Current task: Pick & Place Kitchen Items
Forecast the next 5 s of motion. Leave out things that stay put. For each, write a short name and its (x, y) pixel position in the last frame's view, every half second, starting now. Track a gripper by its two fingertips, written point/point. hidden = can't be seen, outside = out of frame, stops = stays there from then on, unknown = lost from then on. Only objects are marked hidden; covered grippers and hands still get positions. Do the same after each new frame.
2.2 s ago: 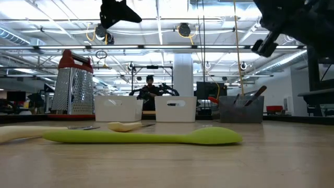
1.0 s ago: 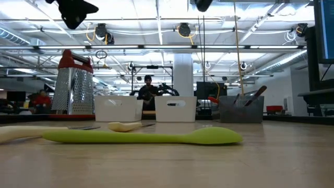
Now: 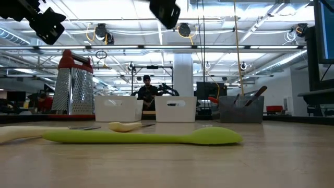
green silicone spoon: (143, 136) (143, 136) (143, 136) (141, 137) (136, 137) (132, 137) (145, 138) (161, 138) (177, 139) (195, 139) (196, 139)
robot's left gripper: (65, 19)/outside (51, 12)/outside (46, 9)/outside stops
robot's right gripper: outside (117, 21)/(121, 44) (119, 30)/(126, 53) (158, 109)/(158, 117) (163, 146)/(163, 147) (168, 125)/(166, 128) (183, 163)/(179, 160) (197, 166)/(197, 165) (246, 177)/(246, 177) (209, 126)/(209, 126) (123, 64)/(128, 79)

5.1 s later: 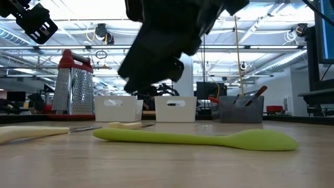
green silicone spoon: (196, 139) (196, 139) (196, 139) (189, 137) (211, 135) (211, 118) (189, 81) (165, 39) (143, 0) hidden hidden
robot's left gripper: (46, 12)/outside (46, 12)/outside (47, 14)/outside (48, 16)/outside (48, 16)/outside (50, 9)/outside (55, 8)/outside (66, 4)/outside outside outside outside
robot's right gripper: (121, 76)/(127, 90) (123, 147)/(129, 149) outside outside (176, 153)/(176, 151) (164, 119)/(165, 119) (145, 73)/(147, 75) (128, 19)/(131, 23) outside outside outside

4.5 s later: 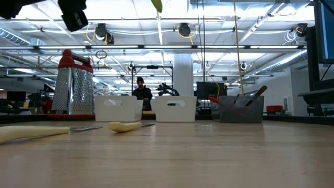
green silicone spoon: hidden hidden hidden hidden hidden hidden hidden hidden (153, 1) (146, 3) hidden
robot's left gripper: outside outside outside outside outside outside outside outside outside (156, 3)/(155, 1) outside

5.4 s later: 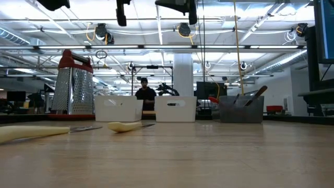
green silicone spoon: hidden hidden hidden hidden hidden (165, 8) (190, 38) (217, 62) (231, 74) (235, 83) (232, 93)
robot's left gripper: outside outside outside outside outside (160, 2)/outside (138, 6)/outside (126, 17)/outside (125, 25)/(130, 8) stops
robot's right gripper: outside/(155, 2) outside/(156, 3) outside/(157, 5) outside outside/(155, 0) (158, 11)/(159, 14) (180, 35)/(180, 37) (215, 59)/(215, 61) (224, 62)/(225, 64) (227, 76)/(227, 78) (224, 74)/(226, 78)

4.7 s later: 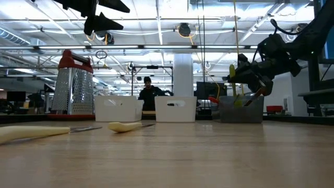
green silicone spoon: (235, 87) (230, 97) (228, 104) stops
robot's left gripper: (124, 27)/(130, 10) (124, 27)/(130, 10) (124, 27)/(130, 10) (123, 30)/(128, 15) (124, 30)/(128, 13) (124, 28)/(127, 5) (96, 45)/(105, 16) (57, 94)/(81, 69) (35, 110)/(71, 91) (36, 131)/(73, 121) (18, 151)/(57, 146)
robot's right gripper: (226, 78)/(227, 80) (223, 72)/(226, 77) (223, 60)/(224, 65) (216, 36)/(216, 41) (212, 21)/(211, 21) (212, 19)/(211, 20) (212, 26)/(211, 27) stops

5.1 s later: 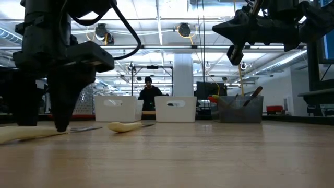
cream-handled knife: (48, 132) (46, 131) (49, 130) (68, 116) (105, 74) (147, 54) (167, 50) (180, 53) (187, 53) (187, 54) (189, 58)
robot's left gripper: (18, 151)/(52, 147) (23, 150)/(27, 150) (42, 137)/(46, 137) (61, 125)/(66, 125) (115, 74)/(118, 72) (163, 49)/(165, 46) (166, 51)/(167, 49) (185, 50)/(186, 48) (185, 53)/(186, 51) stops
robot's right gripper: (212, 29)/(212, 29) (212, 29)/(212, 29) (212, 29)/(212, 29) (212, 29)/(212, 29) (211, 29)/(211, 29) (211, 29)/(211, 29) (208, 32)/(208, 33) (201, 33)/(201, 37) (189, 39)/(191, 52) (180, 46)/(182, 58) (179, 56)/(180, 60)

